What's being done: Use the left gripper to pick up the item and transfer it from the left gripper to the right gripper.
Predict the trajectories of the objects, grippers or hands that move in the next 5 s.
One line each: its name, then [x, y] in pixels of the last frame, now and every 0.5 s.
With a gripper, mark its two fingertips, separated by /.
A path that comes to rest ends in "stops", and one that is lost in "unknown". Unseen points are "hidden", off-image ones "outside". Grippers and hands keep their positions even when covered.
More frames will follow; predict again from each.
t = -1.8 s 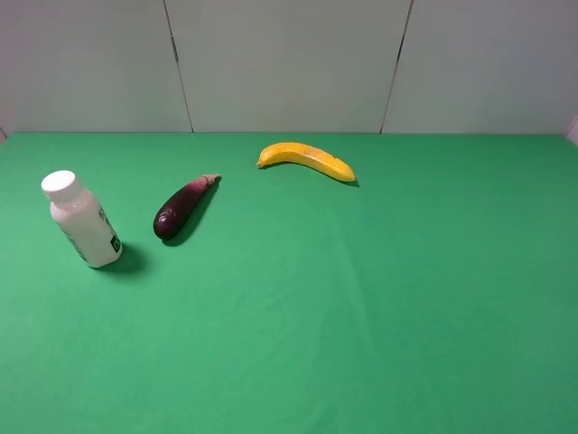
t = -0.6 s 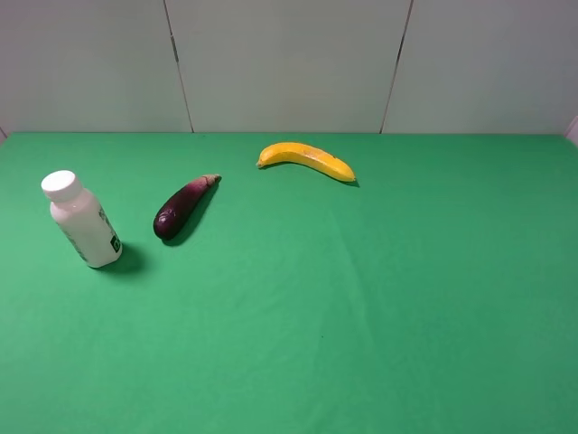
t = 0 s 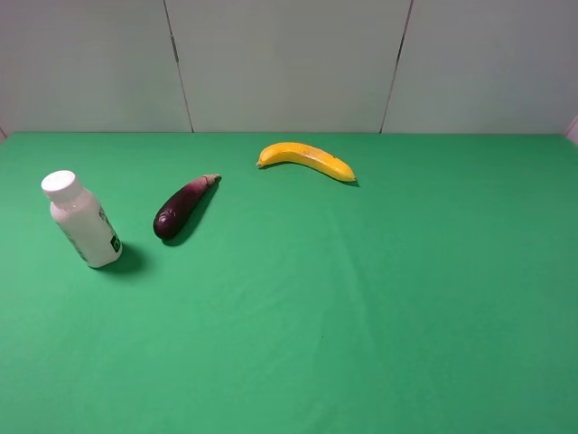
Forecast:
left gripper: outside outside outside outside [93, 199]/[7, 206] [114, 211]/[29, 215] [120, 211]/[36, 217] [119, 209]/[37, 220] [117, 207]/[39, 224] [113, 212]/[54, 226] [108, 213]/[59, 225]

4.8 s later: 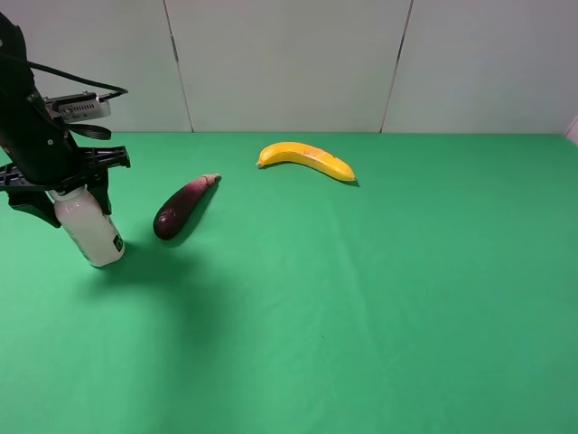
white milk bottle: [88, 222] [88, 222] [54, 206] [35, 180] [65, 174] [112, 165] [164, 166] [251, 177] [279, 168] [306, 160] [314, 157]
left gripper: [108, 213]/[59, 225] [108, 213]/[59, 225] [78, 198]/[21, 208] [57, 170]/[3, 179] [86, 161]/[30, 177] [130, 147]/[78, 170] [181, 148]/[129, 169] [262, 151]/[215, 182] [287, 138]/[244, 176] [311, 126]/[273, 170] [318, 122]/[281, 168]
right gripper: outside outside outside outside outside outside outside outside outside [471, 229]/[536, 166] [410, 194]/[466, 127]

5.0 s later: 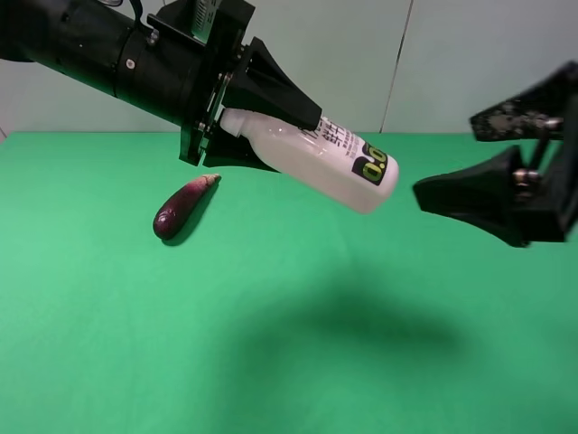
left gripper: [318, 122]/[281, 168] [318, 122]/[281, 168] [318, 122]/[281, 168] [317, 123]/[280, 169] [317, 124]/[279, 170] [318, 121]/[279, 167] [318, 120]/[279, 166] [329, 101]/[278, 176] [330, 107]/[275, 187] [303, 79]/[254, 165] [217, 71]/[165, 142]
right gripper: [416, 195]/[473, 128] [339, 181]/[386, 108] [307, 209]/[350, 132] [299, 214]/[344, 138] [300, 209]/[336, 148] [301, 205]/[329, 157] [300, 204]/[328, 159] [302, 210]/[330, 164] [303, 212]/[331, 165] stops

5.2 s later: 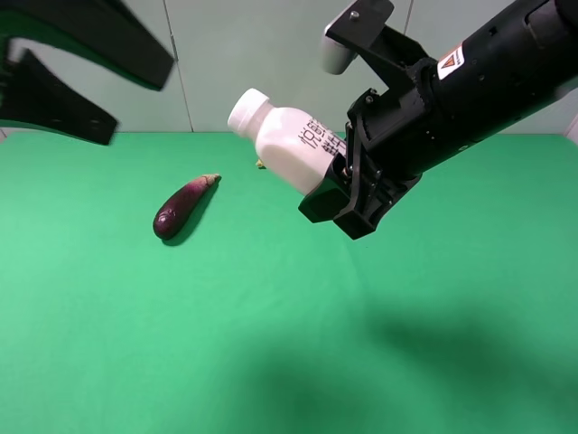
white milk bottle: [308, 160] [307, 162] [307, 165] [306, 163] [307, 153] [316, 148] [343, 150] [359, 178] [361, 221] [393, 214] [422, 236]
right gripper: [304, 214]/[331, 168] [304, 217]/[331, 170] [304, 219]/[331, 173] [303, 217]/[330, 171] [298, 207]/[327, 163] [301, 200]/[331, 157] [325, 196]/[356, 155] [339, 216]/[371, 179] [337, 252]/[371, 219] [365, 236]/[401, 208] [396, 258]/[431, 230]

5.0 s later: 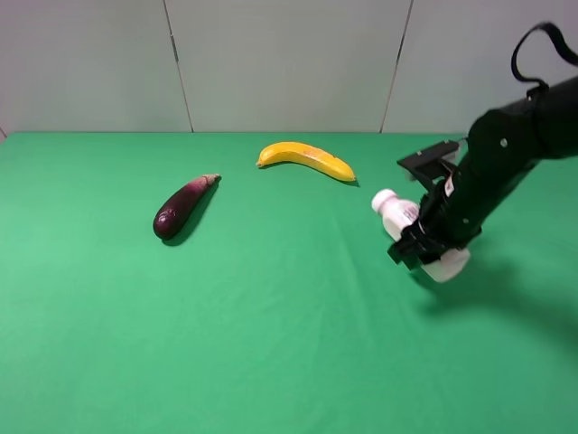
white milk bottle: [422, 236] [424, 252] [425, 257] [427, 262] stops
right gripper: [396, 258]/[431, 230] [399, 274]/[435, 245] [398, 278]/[442, 243] [398, 282]/[449, 240] [405, 264]/[460, 223] [414, 240]/[471, 203] [449, 200]/[513, 165] [511, 202]/[562, 163] [557, 241]/[576, 194] outside outside

